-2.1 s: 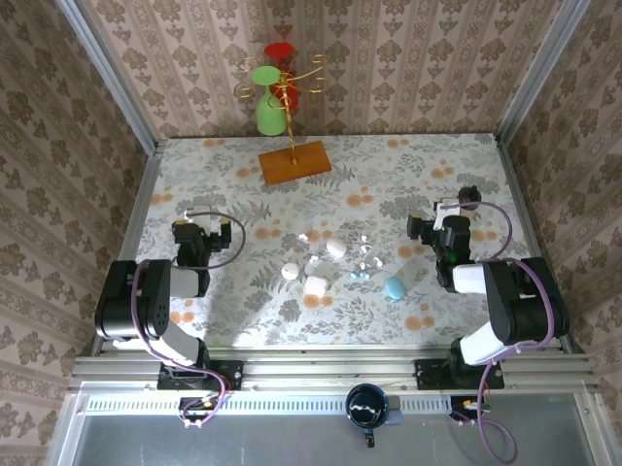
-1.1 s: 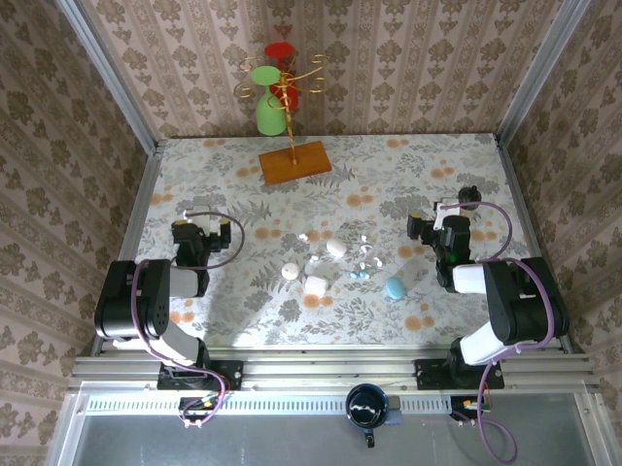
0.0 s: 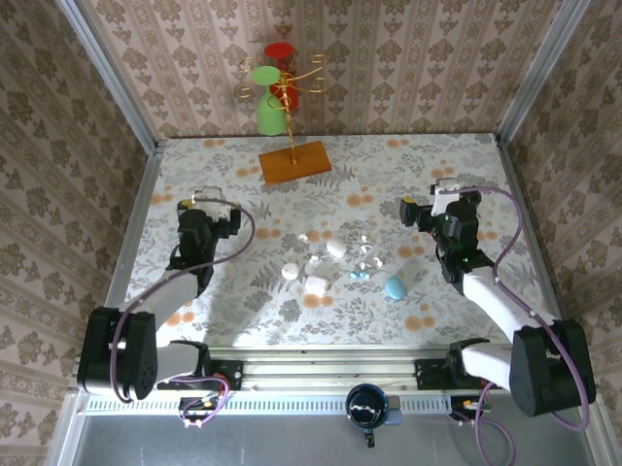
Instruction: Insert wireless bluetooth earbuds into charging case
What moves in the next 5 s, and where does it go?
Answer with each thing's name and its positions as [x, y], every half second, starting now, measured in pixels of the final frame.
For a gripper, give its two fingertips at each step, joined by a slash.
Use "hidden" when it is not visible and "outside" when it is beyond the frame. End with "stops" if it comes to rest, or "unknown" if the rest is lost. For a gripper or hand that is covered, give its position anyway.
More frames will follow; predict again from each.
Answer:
white rounded-square charging case: [316, 285] [316, 285] [316, 285] [316, 284] [315, 281] [313, 273] [306, 260] [305, 253] [306, 251] [306, 250] [305, 242]
robot's left gripper: [193, 201]/[230, 204] [210, 222]/[245, 222] [214, 227]/[248, 228] [213, 229]/[248, 229] [214, 232]/[247, 231] [230, 231]/[259, 228] [278, 248]/[290, 244] [295, 253]/[303, 250] [299, 257]/[306, 253] [303, 255]/[306, 253] [301, 248]/[302, 249]
robot's right gripper: [408, 196]/[444, 193] [336, 247]/[361, 223] [317, 295]/[331, 265] [315, 295]/[324, 270] [314, 286]/[318, 275] [313, 278]/[317, 266] [306, 265]/[309, 253] [305, 260]/[309, 248] [303, 256]/[308, 243] [304, 257]/[308, 244] [306, 262]/[317, 227]

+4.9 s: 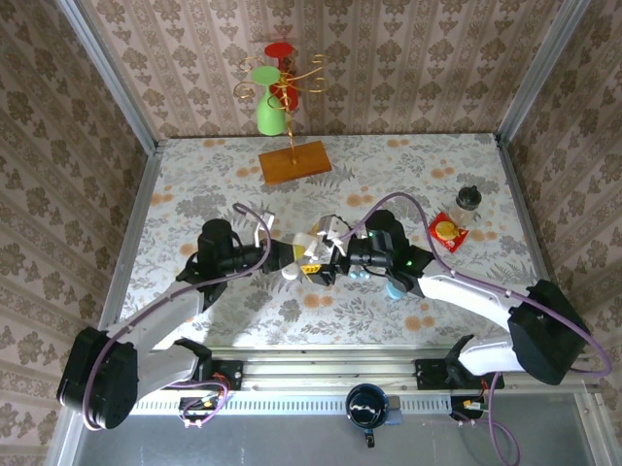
white rounded-square charging case: [305, 245] [303, 233] [303, 226] [302, 223] [301, 221] [300, 222] [298, 223] [293, 223] [293, 220] stops
robot's left gripper: [302, 248]/[303, 249] [300, 235]/[301, 237] [299, 229]/[301, 231] [299, 226]/[300, 228] [295, 222]/[303, 236] [286, 222]/[295, 242] [290, 224]/[295, 237] [293, 227]/[294, 229] [293, 224]/[295, 231] [292, 224]/[294, 229] [292, 220]/[294, 225]
robot's right gripper: [302, 264]/[312, 229] [320, 241]/[325, 220] [312, 227]/[314, 215] [308, 225]/[309, 216] [309, 221]/[309, 218] [313, 224]/[314, 219] [303, 226]/[303, 221] [299, 227]/[300, 222] [298, 223]/[299, 218] [297, 222]/[301, 203] [307, 196]/[319, 179]

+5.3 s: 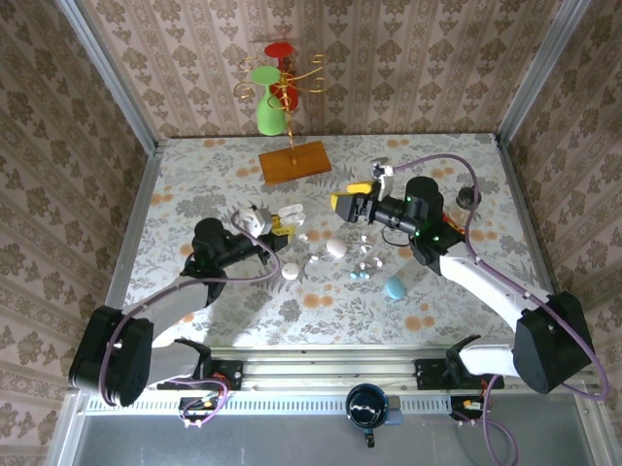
white rounded-square charging case: [292, 215] [292, 224] [294, 231] [295, 232] [295, 232] [295, 232] [296, 233] stops
white stemmed earbud: [363, 266] [363, 266] [363, 266] [363, 266] [363, 266] hidden hidden [361, 269] [358, 264] [346, 248] [321, 232]
robot's left gripper: [290, 221]/[293, 226] [283, 224]/[287, 229] [294, 238]/[297, 243] [294, 238]/[297, 243] [294, 238]/[297, 243] [294, 239]/[297, 243] [295, 239]/[298, 244] [295, 240]/[298, 245] stops
robot's right gripper: [332, 194]/[348, 186] [359, 225]/[381, 225] [353, 236]/[368, 235] [352, 259]/[365, 255] [351, 263]/[366, 259] [352, 270]/[364, 268] [354, 260]/[365, 258] [354, 267]/[362, 265] [355, 265]/[360, 264] [346, 242]/[350, 240] [321, 225]/[324, 222]

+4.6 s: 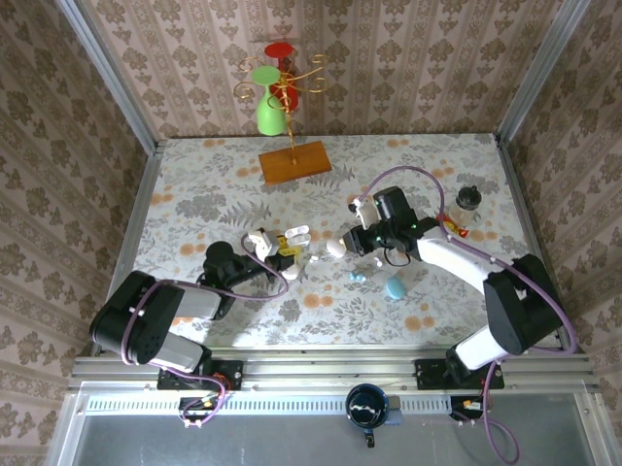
white stemmed earbud: [342, 243] [316, 229] [310, 233] stops
robot's right gripper: [342, 239]/[346, 236] [318, 225]/[322, 222] [311, 230]/[313, 226] [308, 233]/[311, 230] [307, 238]/[313, 229] [343, 218]/[359, 211] [350, 238]/[365, 234] [351, 245]/[365, 241] [357, 253]/[364, 251] [366, 245]/[370, 244] [380, 243]/[386, 241]

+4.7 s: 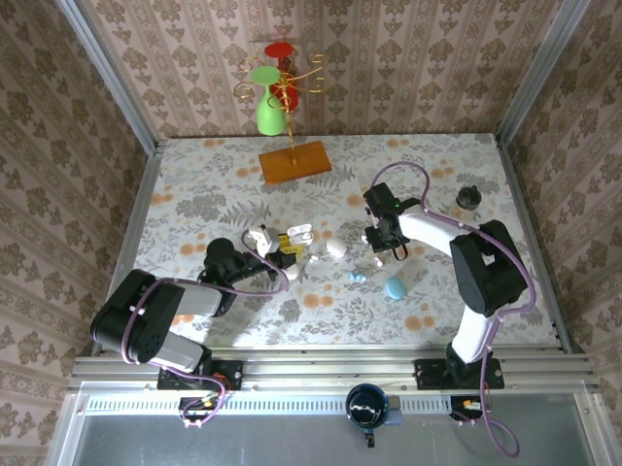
robot's right gripper: [378, 242]/[382, 241] [377, 245]/[384, 243] [365, 251]/[376, 247] [372, 247]/[392, 244] [373, 256]/[390, 260] [371, 246]/[384, 250] [360, 236]/[372, 240] [372, 249]/[386, 253] [360, 239]/[372, 243] [351, 236]/[363, 238] [358, 246]/[371, 248]

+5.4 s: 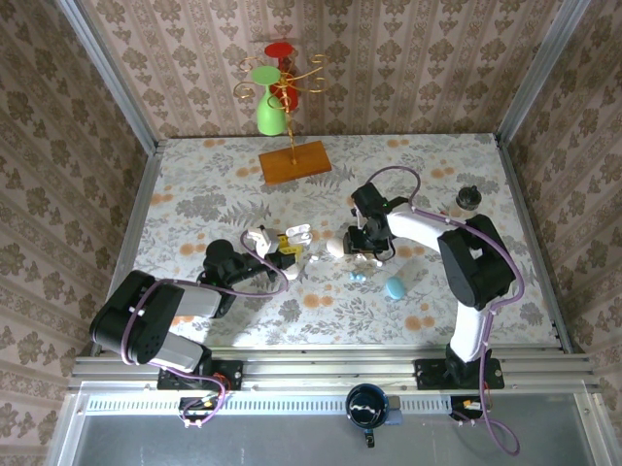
white stemmed earbud: [361, 256] [361, 256] [362, 258] [361, 258] [361, 258] [360, 258] [355, 250] [337, 238] [317, 226] [302, 231] [294, 236]
robot's right gripper: [348, 249]/[361, 249] [352, 242]/[364, 234] [359, 252]/[367, 242] [356, 256]/[362, 247] [354, 258]/[360, 251] [355, 258]/[358, 253] [349, 247]/[353, 243] [334, 229]/[338, 227] [313, 217]/[317, 213] [297, 228]/[299, 224] [290, 235]/[292, 232]

